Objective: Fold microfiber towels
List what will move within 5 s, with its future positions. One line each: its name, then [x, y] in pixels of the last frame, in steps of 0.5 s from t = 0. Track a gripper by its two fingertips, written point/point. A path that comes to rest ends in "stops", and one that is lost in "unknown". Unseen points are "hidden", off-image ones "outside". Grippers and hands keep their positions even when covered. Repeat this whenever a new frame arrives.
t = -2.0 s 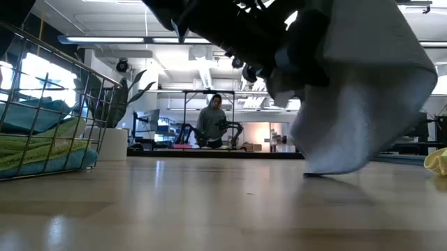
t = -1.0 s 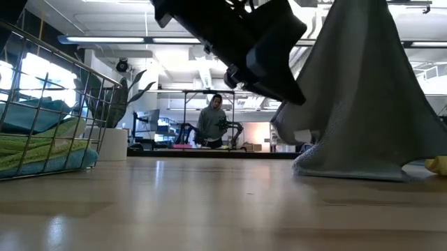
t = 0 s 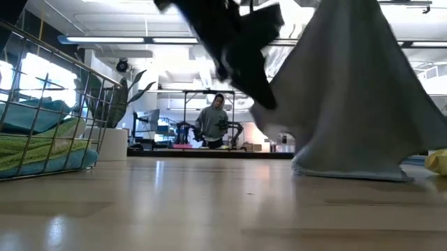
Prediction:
gray microfiber towel: [351, 98] [279, 77] [264, 98] [258, 108] [253, 118] [263, 125] [274, 139] [274, 151] [270, 153] [263, 154] [260, 155]
robot's left gripper: [275, 110]/[275, 110] [216, 8]/[216, 8] [201, 46]/[201, 46] [208, 62]/[208, 62] [208, 72]/[208, 72] [189, 107]/[189, 107] [200, 110]/[200, 110] [198, 138]/[198, 138] [213, 143]/[213, 143] [215, 139]/[215, 139] [218, 139]/[218, 139]
robot's right gripper: outside outside [322, 28]/[322, 28] [285, 45]/[285, 45] [294, 76]/[294, 76] [341, 107]/[341, 107] [361, 117]/[361, 117] [329, 140]/[329, 140] [316, 143]/[316, 143] [317, 155]/[317, 154] [314, 153]/[314, 153]

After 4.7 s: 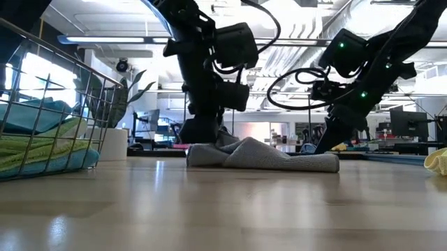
gray microfiber towel: [260, 155] [260, 155] [255, 153] [255, 153] [252, 153] [253, 153] [253, 153] [244, 158] [242, 158] [252, 160] [262, 162]
robot's left gripper: [217, 139]/[217, 139] [219, 139]/[219, 139] [217, 128]/[217, 128] [221, 131]/[221, 131] [219, 127]/[219, 127] [232, 124]/[232, 124] [227, 122]/[226, 126] [228, 106]/[228, 114] [211, 126]/[210, 132] [210, 150]/[209, 154] [195, 158]/[193, 161]
robot's right gripper: [315, 154]/[315, 153] [313, 153]/[314, 152] [308, 160]/[310, 161] [309, 161]/[309, 161] [311, 154]/[311, 154] [319, 149]/[319, 149] [312, 144]/[314, 146] [299, 134]/[300, 137] [293, 171]/[295, 170] [319, 173]/[318, 171] [325, 171]/[323, 170]

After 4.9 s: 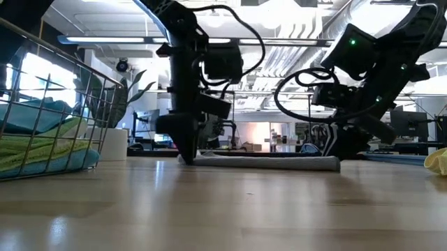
gray microfiber towel: [260, 162] [269, 160] [268, 161] [270, 162] [270, 163] [267, 164] [269, 165] [270, 164] [273, 164] [277, 164] [264, 161]
robot's left gripper: [193, 159]/[191, 162] [217, 142]/[215, 145] [214, 157]/[214, 161] [200, 170]/[203, 172] [202, 171]/[204, 173] [199, 169]/[202, 172] [220, 143]/[222, 147] [211, 152]/[212, 155] [210, 153]/[211, 156] [205, 173]/[206, 177] [214, 168]/[216, 171]
robot's right gripper: [327, 174]/[326, 173] [320, 141]/[319, 143] [326, 147]/[326, 148] [313, 126]/[314, 131] [315, 161]/[316, 160] [310, 150]/[312, 149] [355, 133]/[346, 143] [368, 149]/[351, 143] [365, 176]/[351, 165] [367, 176]/[366, 175] [358, 131]/[358, 131]

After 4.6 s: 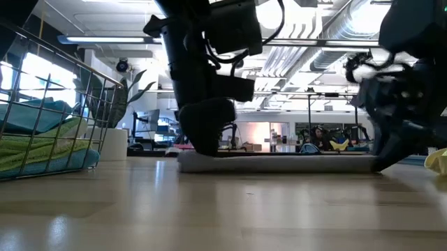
gray microfiber towel: [278, 164] [261, 160] [244, 157] [227, 153] [224, 159] [221, 163] [221, 163] [221, 163] [222, 163] [235, 163] [262, 163]
robot's left gripper: [207, 173]/[208, 177] [216, 160]/[218, 163] [199, 105]/[199, 106] [160, 64]/[158, 62] [147, 42]/[145, 39] [153, 48]/[153, 47] [172, 86]/[173, 87] [213, 100]/[214, 96] [197, 152]/[198, 151] [186, 156]/[185, 155] [201, 138]/[203, 136]
robot's right gripper: [374, 172]/[373, 171] [349, 124]/[349, 123] [278, 115]/[278, 115] [201, 129]/[201, 129] [184, 132]/[184, 131] [219, 115]/[213, 107] [301, 142]/[290, 141] [260, 98]/[261, 103] [242, 155]/[244, 153] [257, 169]/[258, 165] [306, 118]/[304, 116]

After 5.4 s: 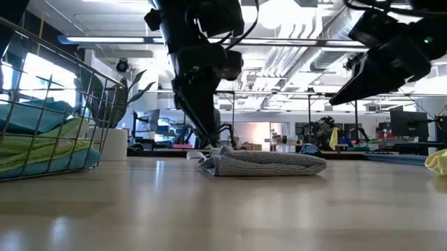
gray microfiber towel: [262, 163] [262, 163] [262, 163] [262, 163] [262, 163] [262, 163] [262, 163] [246, 147] [200, 111] [149, 82] [98, 52]
robot's left gripper: [209, 136]/[211, 134] [226, 127]/[229, 123] [265, 119]/[267, 120] [274, 110]/[281, 113] [277, 134]/[288, 152] [255, 148]/[260, 177] [248, 165]/[250, 183] [250, 165]/[250, 166] [208, 55]/[208, 55] outside [117, 23]/[117, 23]
robot's right gripper: [332, 103]/[330, 104] [343, 90]/[340, 92] [359, 111]/[353, 115] [365, 119]/[358, 121] [367, 121]/[359, 124] [368, 124]/[361, 126] [368, 124]/[361, 126] [368, 124]/[361, 126] [368, 125]/[361, 127] [371, 132]/[364, 133] [371, 132]/[364, 133]

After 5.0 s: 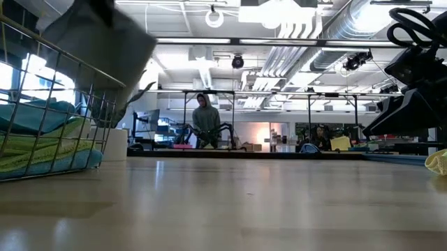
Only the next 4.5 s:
gray microfiber towel: [98, 52] [65, 60] [43, 80] [37, 103] [32, 103] [27, 103] stops
robot's left gripper: [117, 23]/[117, 23] [52, 54]/[52, 54] outside outside outside outside [209, 8]/outside [275, 21]/[281, 4] [298, 31]/[309, 10] [301, 24]/[312, 4]
robot's right gripper: [371, 132]/[364, 133] [371, 132]/[364, 133] [371, 133]/[364, 134] [371, 133]/[364, 133] [371, 133]/[364, 134] [371, 133]/[364, 134] [371, 133]/[364, 134] [371, 133]/[364, 134] [363, 118]/[359, 123] [356, 94]/[355, 108]

